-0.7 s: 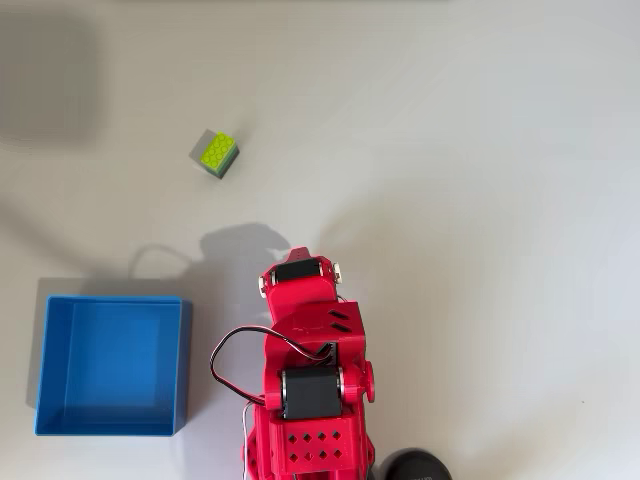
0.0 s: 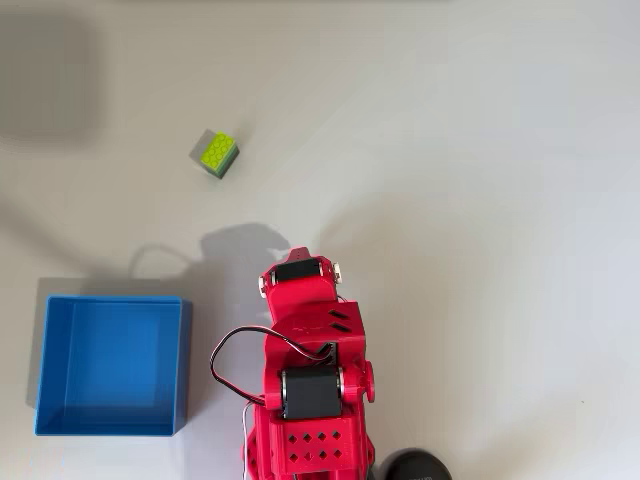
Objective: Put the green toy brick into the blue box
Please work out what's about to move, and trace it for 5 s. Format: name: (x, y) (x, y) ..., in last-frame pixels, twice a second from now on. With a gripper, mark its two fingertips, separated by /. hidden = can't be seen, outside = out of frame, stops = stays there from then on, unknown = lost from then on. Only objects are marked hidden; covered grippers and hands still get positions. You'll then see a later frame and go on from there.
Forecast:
red robot gripper: (301, 253)/(298, 248) (301, 253)/(298, 248) (301, 253)/(298, 248) (301, 253)/(298, 248) (295, 243)/(292, 237) (283, 217)/(278, 210) (273, 194)/(265, 181) (262, 184)/(248, 158) (237, 172)/(216, 143) (229, 166)/(207, 143) (226, 167)/(207, 148)

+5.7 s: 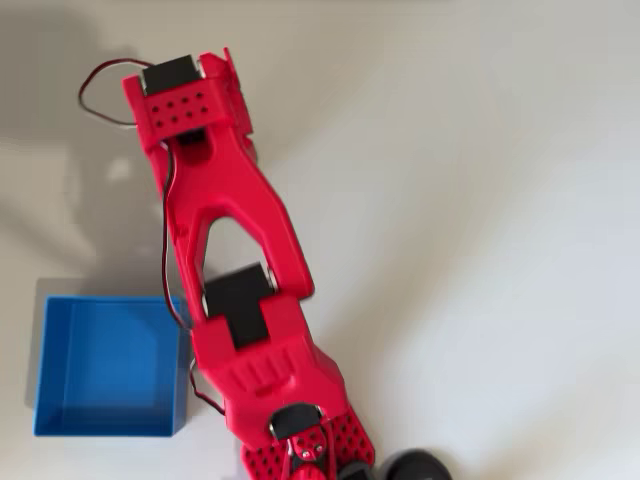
green toy brick: hidden hidden (109, 359) (96, 361) (92, 363) (99, 364) (105, 365) stops
red robot gripper: (220, 170)/(201, 151) (155, 262)/(133, 246) (128, 342)/(101, 333) (111, 368)/(82, 362) (116, 340)/(90, 332) (139, 292)/(118, 281) (161, 245)/(145, 231) (226, 226)/(216, 215) (287, 238)/(282, 231) (296, 253)/(292, 247) (300, 249)/(296, 244)

